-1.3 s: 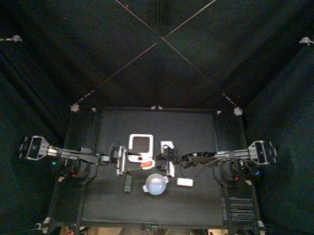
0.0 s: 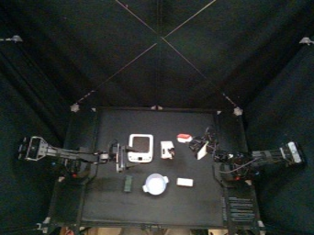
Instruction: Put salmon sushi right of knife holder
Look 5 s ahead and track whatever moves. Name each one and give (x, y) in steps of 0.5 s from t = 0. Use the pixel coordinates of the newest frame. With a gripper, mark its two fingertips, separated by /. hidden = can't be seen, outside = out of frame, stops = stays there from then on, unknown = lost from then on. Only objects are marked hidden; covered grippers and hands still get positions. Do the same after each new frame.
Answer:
salmon sushi: (184, 138) (187, 142) (189, 147) (189, 149) (188, 150) stops
right gripper: (185, 143)/(189, 137) (186, 146)/(191, 142) (187, 148)/(193, 147) (186, 150)/(192, 150) (185, 151)/(191, 151) (185, 152)/(191, 152) (185, 152)/(192, 152) (181, 156)/(196, 156) stops

